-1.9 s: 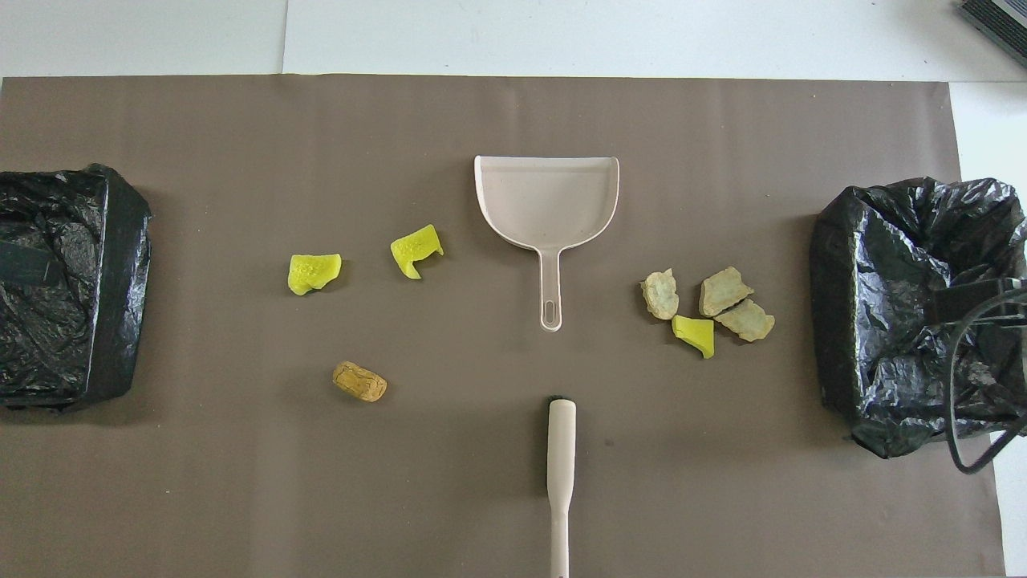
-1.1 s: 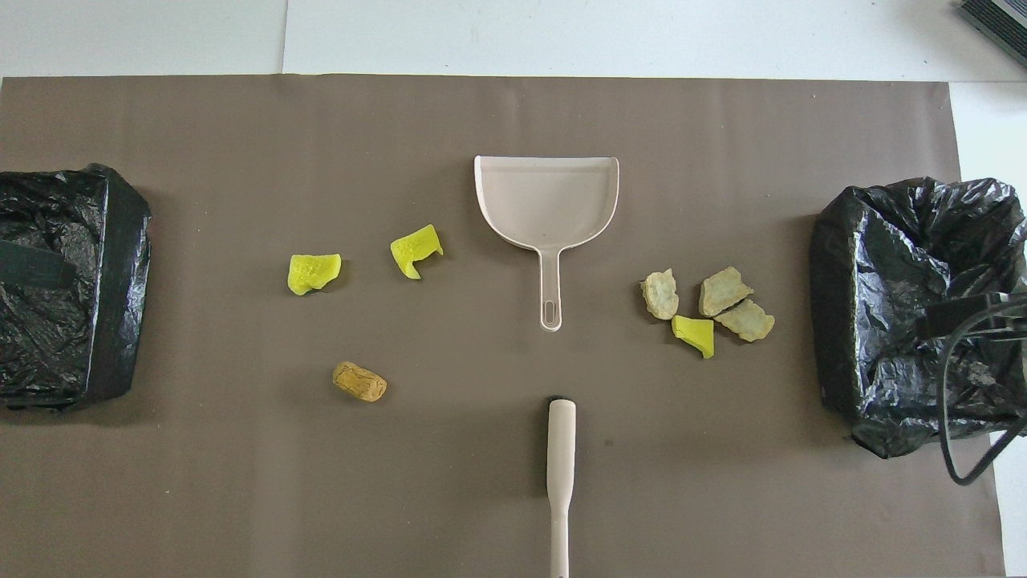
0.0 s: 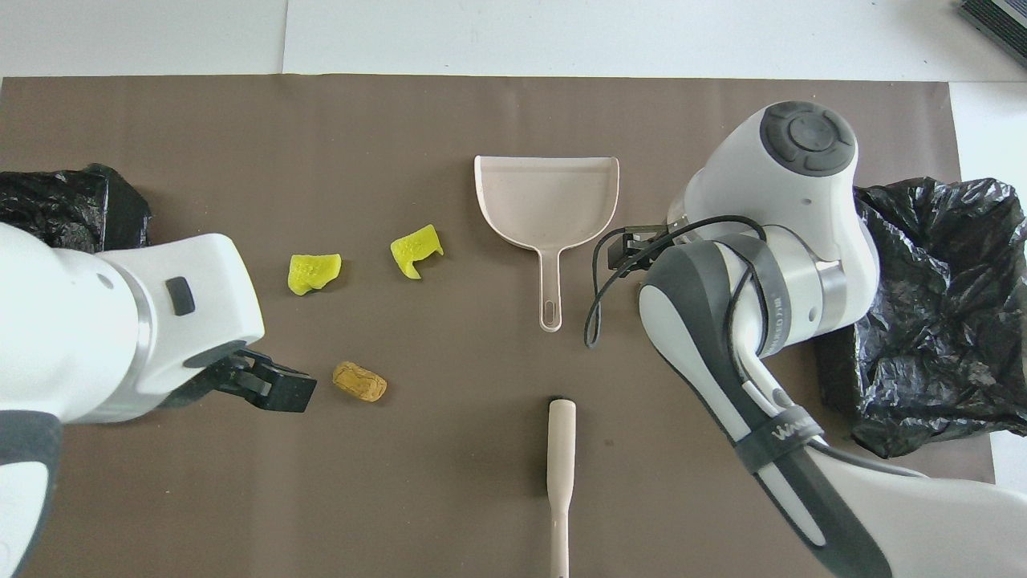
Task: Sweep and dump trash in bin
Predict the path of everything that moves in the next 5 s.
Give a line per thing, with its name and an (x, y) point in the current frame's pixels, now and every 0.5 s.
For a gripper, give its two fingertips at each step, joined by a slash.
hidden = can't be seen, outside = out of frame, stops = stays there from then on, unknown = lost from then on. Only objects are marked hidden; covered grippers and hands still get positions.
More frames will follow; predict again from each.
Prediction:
beige dustpan: (547, 214) (547, 214) (547, 214) (547, 214) (547, 206) (570, 179) (587, 197) (578, 248) (554, 303) (544, 311) (537, 316)
beige hand brush: (560, 488) (560, 488) (560, 488) (560, 488) (560, 488) (554, 482) (501, 423) (394, 333) (298, 240) (278, 247) (339, 285)
yellow sponge scrap: (315, 273) (315, 273) (315, 273) (315, 273) (315, 273) (315, 273) (315, 273) (315, 273) (315, 273) (315, 273) (357, 316)
robot's left gripper: (292, 378)/(204, 343) (444, 461)/(369, 434) (529, 531)/(463, 513) (578, 547)/(515, 534) (584, 544)/(531, 535) (558, 534)/(541, 532) (513, 473)/(495, 473) (403, 375)/(386, 377) (302, 272)/(284, 276) (248, 273)/(230, 274) (333, 321)/(316, 318)
robot's right gripper: (690, 269)/(627, 269) (625, 280)/(566, 273) (576, 281)/(518, 280) (565, 281)/(534, 280) (565, 272)/(547, 273) (615, 249)/(597, 256) (658, 251)/(643, 263) (669, 271)/(663, 289) (636, 302)/(634, 322) (619, 320)/(616, 339) (611, 330)/(606, 349)

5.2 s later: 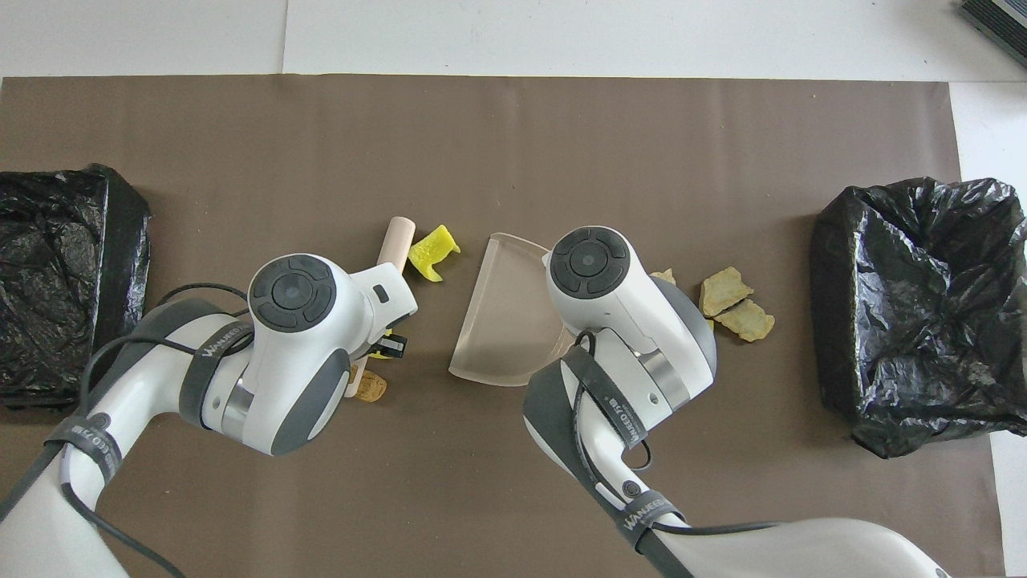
beige dustpan: (536, 316) (539, 318) (540, 322) (542, 325) (543, 328) (544, 328) (544, 328) (544, 328) (573, 289) (706, 253) (912, 264)
beige hand brush: (375, 303) (463, 359) (417, 389) (364, 418) (339, 427) (395, 393) (464, 399) (436, 405) (414, 381) (447, 403) (507, 472)
yellow sponge scrap: (379, 339) hidden hidden hidden (401, 347) (435, 326) (480, 295) (489, 299) (522, 261) (652, 217) (852, 232)
notched yellow sponge scrap: (432, 252) (510, 267) (516, 275) (518, 282) (520, 286) (522, 286) (524, 286) (530, 289) (564, 252) (703, 211) (908, 223)
brown bread roll piece: (359, 382) (359, 382) (359, 382) (359, 382) (364, 379) (428, 350) (560, 326) (557, 327) (589, 294) (726, 263) (932, 278)
robot's left gripper: (369, 341)/(352, 337) (458, 399)/(443, 394) (425, 419)/(407, 414) (356, 471)/(336, 476) (362, 463)/(345, 472) (420, 423)/(405, 430) (489, 436)/(472, 439) (454, 455)/(436, 456) (416, 418)/(398, 419) (439, 432)/(421, 432) (525, 525)/(508, 527)
robot's right gripper: (611, 330)/(606, 349) (612, 331)/(606, 350) (613, 331)/(607, 350) (619, 329)/(615, 348) (621, 328)/(619, 347) (622, 327)/(620, 347) (622, 327)/(620, 347) (622, 327)/(620, 347) (646, 305)/(643, 324) (798, 269)/(790, 291) outside

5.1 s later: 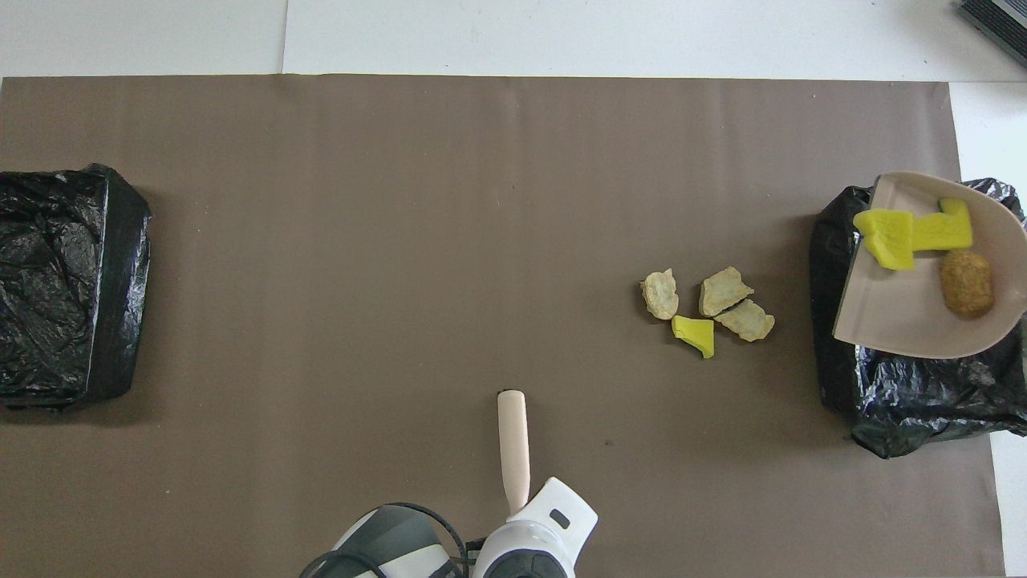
beige dustpan: (947, 268) (996, 299) (1004, 320) (1015, 321) (1015, 324) (1016, 320) (933, 289) (735, 251) (563, 244) (510, 245) (518, 249)
beige hand brush: (517, 485) (524, 505) stops
yellow sponge scrap: (886, 238) (920, 279) (902, 303) stops
notched yellow sponge scrap: (942, 228) (971, 253) (954, 278) (955, 286) (931, 309) stops
brown bread roll piece: (966, 283) (1009, 298) (913, 355) (914, 375) stops
robot's left gripper: (531, 537)/(513, 539) (536, 559)/(519, 560) (542, 551)/(517, 553) (546, 467)/(481, 468) (458, 362)/(382, 350) (267, 282)/(172, 259) (106, 285)/outside (55, 289)/outside (52, 299)/outside (39, 299)/outside outside
robot's right gripper: outside outside outside outside outside outside outside (794, 330)/(774, 346) (583, 315)/(562, 319) (510, 326)/(490, 324) (528, 323)/(503, 321)

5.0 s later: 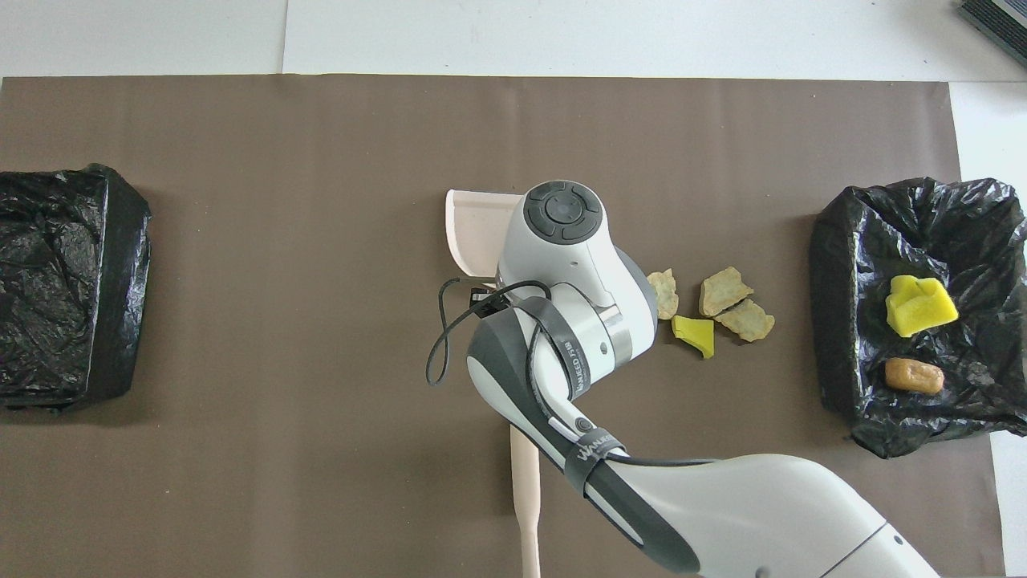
beige dustpan: (518, 249) (518, 250) (518, 250) (518, 250) (518, 250) (518, 250) (518, 250) (518, 250) (518, 246) (503, 253) (509, 284)
beige hand brush: (528, 504) (528, 504) (528, 504) (528, 504) (528, 504) (533, 502) (586, 477) (675, 409) (740, 344) (782, 325) (750, 345)
tan crumbly chunk: (725, 291) (725, 291) (725, 291) (725, 291) (725, 291) (725, 291) (725, 291) (725, 291) (725, 291) (724, 291) (702, 293)
tan crumbly chunk: (746, 320) (746, 320) (746, 320) (746, 320) (746, 320) (746, 320) (746, 320) (746, 320) (746, 320) (745, 320) (722, 324)
robot's left gripper: outside (4, 313)/outside (36, 316)/outside (271, 288)/(183, 259) (424, 284)/(355, 255) (522, 298)/(461, 282) (539, 311)/(478, 303) (534, 318)/(488, 312) (513, 311)/(494, 307) (462, 311)/(446, 297) (448, 314)/(441, 294)
robot's right gripper: (529, 323)/(503, 321) (578, 334)/(514, 327) (587, 471)/(515, 473) (581, 557)/(514, 561) (563, 574)/outside outside (602, 547)/(584, 548) (696, 475)/(677, 477) (768, 400)/(749, 404) (812, 382)/(794, 385) (777, 401)/(759, 402)

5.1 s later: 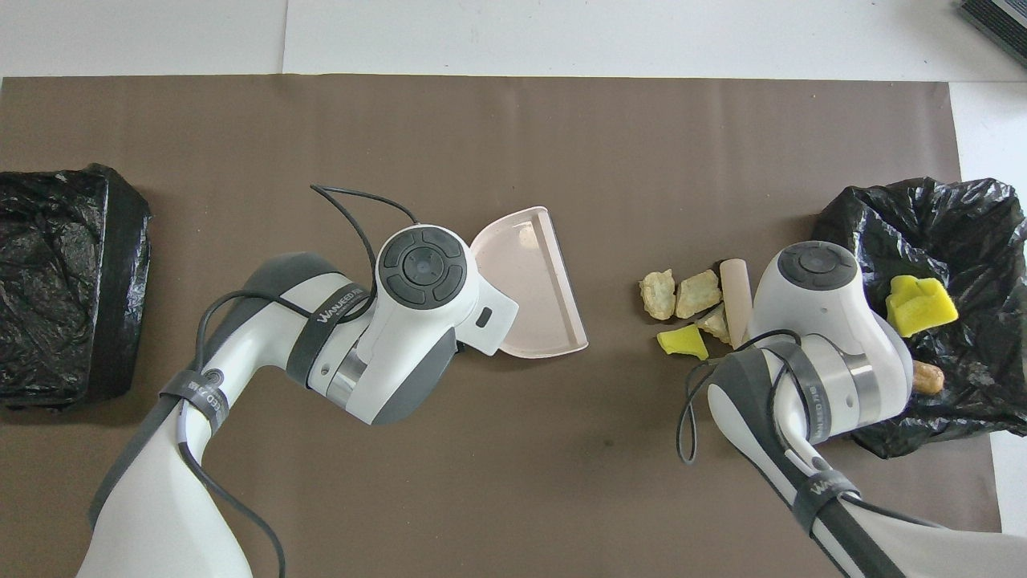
beige dustpan: (510, 289) (507, 303) (502, 313) stops
beige hand brush: (745, 348) (689, 367) (710, 371) (694, 413) (628, 410) (585, 383) (631, 345) (667, 326) (612, 360) (605, 357) (659, 307)
tan crumbly chunk: (658, 294) (613, 288) (611, 287) (609, 284) (593, 262) (589, 250) (589, 250) (594, 246) (613, 228) stops
tan crumbly chunk: (698, 294) (643, 303) (640, 303) (636, 301) (612, 288) (599, 284) (599, 284) (586, 292) (542, 319) (525, 324) (525, 321)
tan crumbly chunk: (719, 324) (659, 338) (655, 339) (647, 336) (597, 318) (551, 292) (548, 289) (549, 301) (509, 317) (490, 323) (488, 323)
small yellow sponge wedge: (682, 342) (641, 365) (636, 368) (630, 369) (596, 376) (561, 356) (549, 350) (543, 345) (512, 357) (500, 360) (499, 360)
robot's left gripper: (446, 316)/(440, 296) (436, 330)/(432, 311) (431, 340)/(426, 320) (431, 340)/(426, 321) (430, 340)/(426, 321) (430, 340)/(425, 321) (429, 340)/(425, 321) (426, 341)/(422, 322) stops
robot's right gripper: (765, 402)/(748, 404) (701, 423)/(685, 424) (727, 428)/(710, 429) (714, 477)/(696, 476) (633, 468)/(617, 467) (570, 445)/(554, 443) (671, 402)/(654, 404) (699, 364)/(683, 369) (641, 401)/(627, 409) (619, 427)/(606, 434) (696, 355)/(681, 361)

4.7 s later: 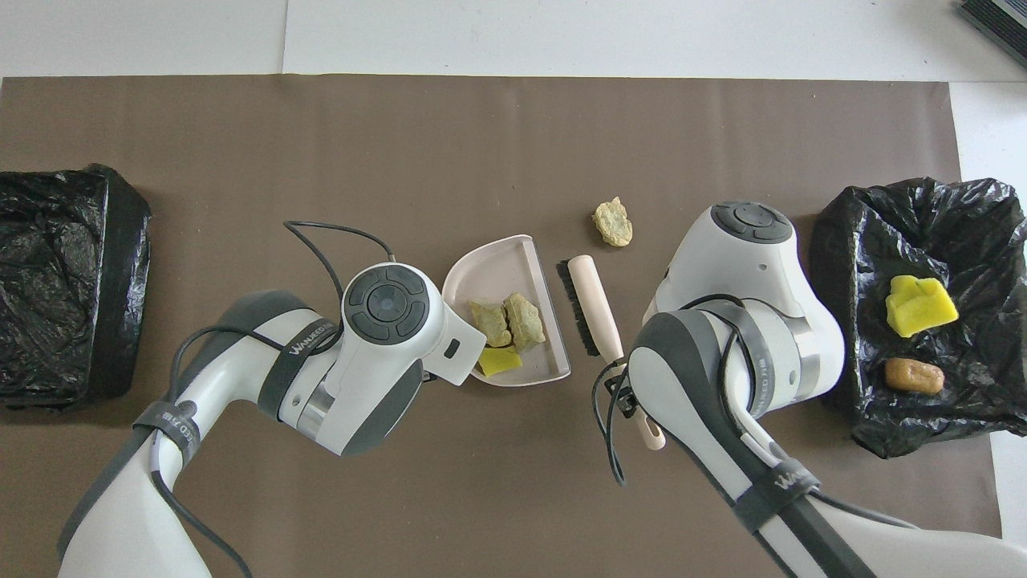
beige dustpan: (494, 315) (494, 315) (494, 315) (493, 315) (487, 312) (484, 310) (482, 310) (477, 310) (460, 304) (338, 265) (125, 246)
beige hand brush: (613, 347) (682, 285) (665, 275) (626, 311) (596, 356) (599, 356) (563, 371) (562, 364) (592, 367) (571, 440) (539, 477)
tan crumbly chunk: (611, 222) (609, 224) (606, 227) (564, 266) (545, 302) (539, 307) (521, 311) (515, 310) (500, 304) (381, 268) (180, 247)
tan crumbly chunk: (525, 321) (525, 321) (525, 321) (523, 321) (519, 326) (517, 326) (503, 327) (494, 325) (476, 319) (353, 283) (149, 270)
tan crumbly chunk: (488, 323) (488, 323) (488, 323) (488, 323) (484, 320) (482, 318) (473, 318) (465, 316) (447, 311) (323, 273) (114, 259)
small yellow sponge wedge: (499, 360) (499, 360) (499, 360) (498, 360) (491, 358) (488, 357) (481, 356) (473, 354) (454, 346) (323, 311) (119, 302)
robot's left gripper: (421, 343)/(416, 323) (421, 343)/(416, 324) (420, 343)/(415, 324) (420, 343)/(415, 324) (415, 341)/(410, 322) (411, 339)/(406, 320) (409, 338)/(404, 318) (408, 337)/(403, 318) (383, 325)/(380, 306) (250, 282)/(248, 259) (8, 283)/(2, 258)
robot's right gripper: (644, 401)/(630, 408) (729, 320)/(714, 328) (701, 312)/(688, 320) (657, 358)/(645, 366) (620, 418)/(606, 424) (632, 408)/(617, 412) (590, 429)/(574, 433) (582, 416)/(567, 421) (615, 439)/(596, 441) (582, 517)/(562, 515) (546, 552)/(529, 550)

